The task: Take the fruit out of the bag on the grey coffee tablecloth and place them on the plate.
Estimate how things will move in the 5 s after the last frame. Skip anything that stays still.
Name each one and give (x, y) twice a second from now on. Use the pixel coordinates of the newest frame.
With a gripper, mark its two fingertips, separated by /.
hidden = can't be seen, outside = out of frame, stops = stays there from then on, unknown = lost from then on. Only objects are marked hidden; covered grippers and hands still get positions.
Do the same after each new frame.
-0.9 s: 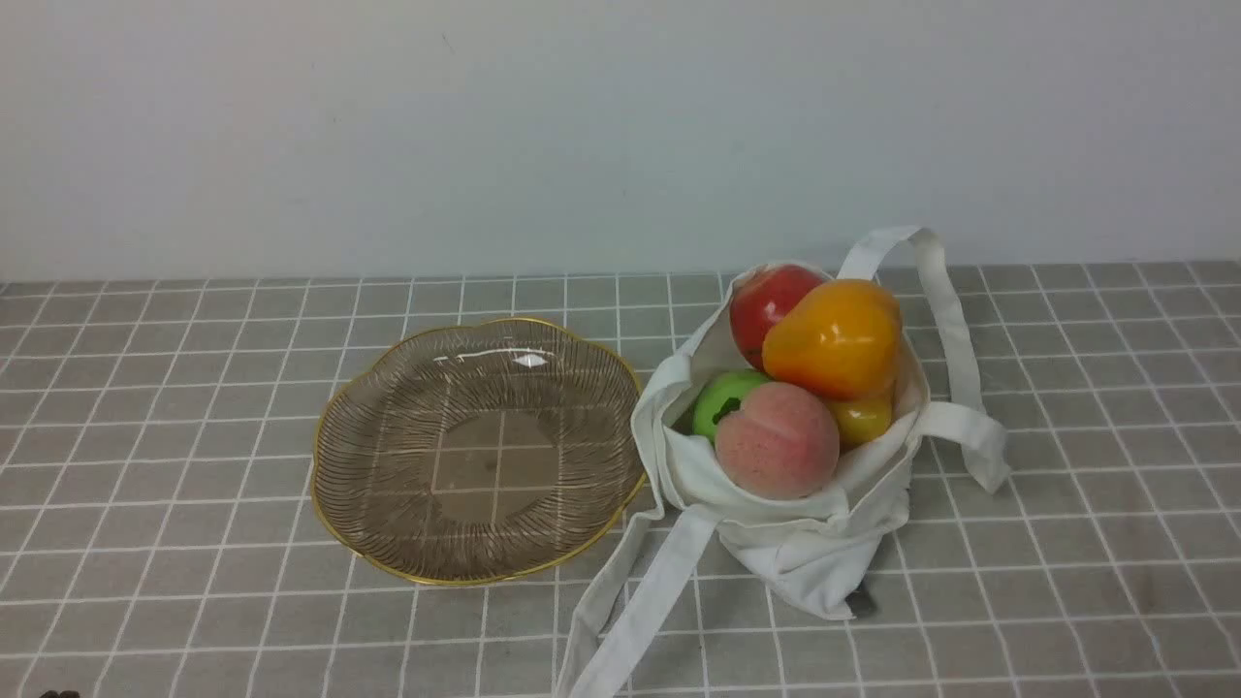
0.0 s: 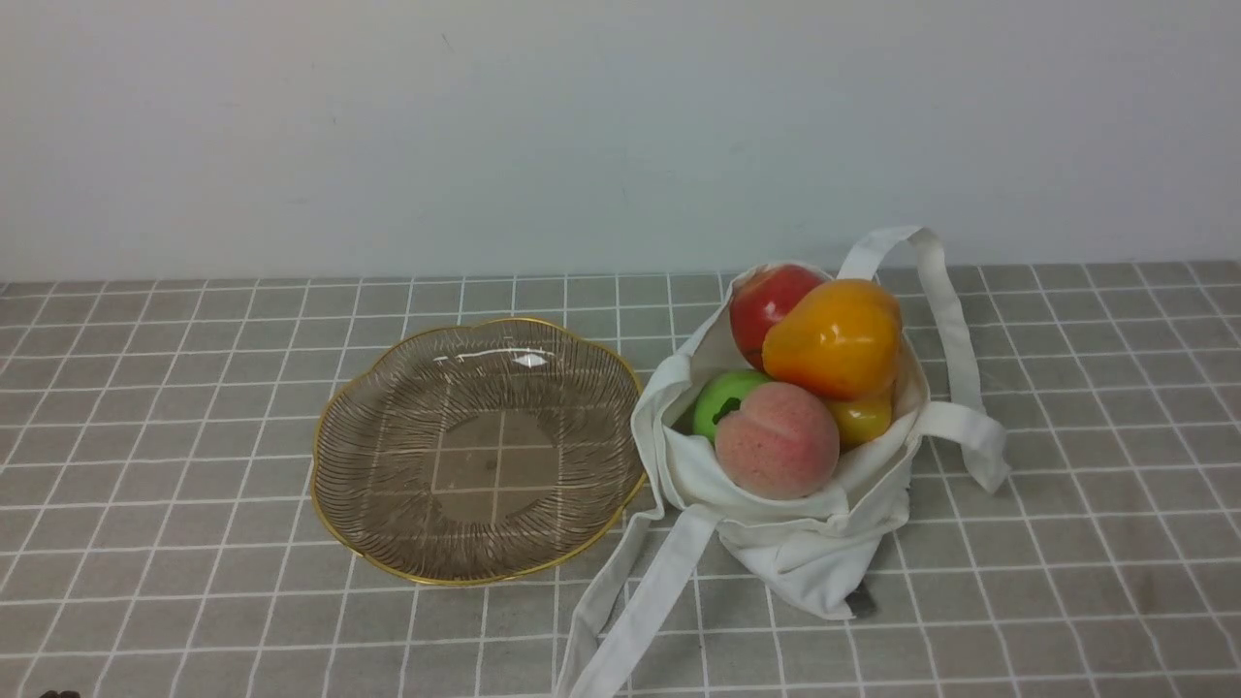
pink peach: (778, 440) (778, 440) (778, 440) (778, 440) (778, 440) (778, 440) (778, 441) (776, 447) (775, 453) (765, 423) (644, 381)
orange-red mango: (836, 339) (836, 339) (836, 339) (836, 339) (836, 339) (836, 339) (835, 340) (829, 345) (824, 352) (826, 379) (806, 414)
robot's right gripper: outside outside outside outside (1165, 606)/(1166, 606) (898, 436)/(935, 427) (744, 445)/(851, 421) (743, 437)/(841, 428) (744, 465)/(824, 458) (763, 405)/(849, 399) (623, 329)/(703, 344)

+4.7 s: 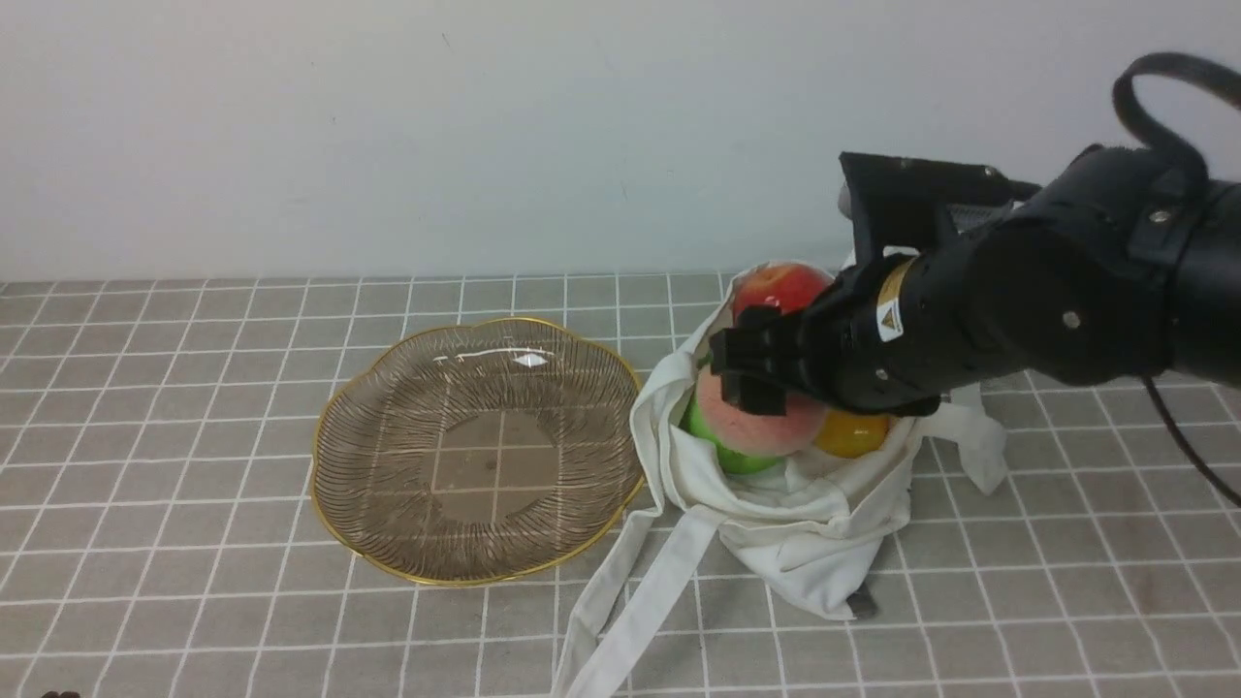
pink peach: (758, 401) (568, 367) (460, 380) (477, 463) (497, 472) (518, 481) stops
orange-red mango: (828, 396) (792, 427) (770, 446) stops
robot's right gripper: (739, 385)/(825, 385) (532, 322)/(611, 325) (428, 371)/(498, 359) (477, 410)/(560, 368) (800, 215)/(812, 209) (1222, 356)/(1222, 356) (1224, 438)/(1225, 438) (1162, 543)/(1162, 543) outside outside outside

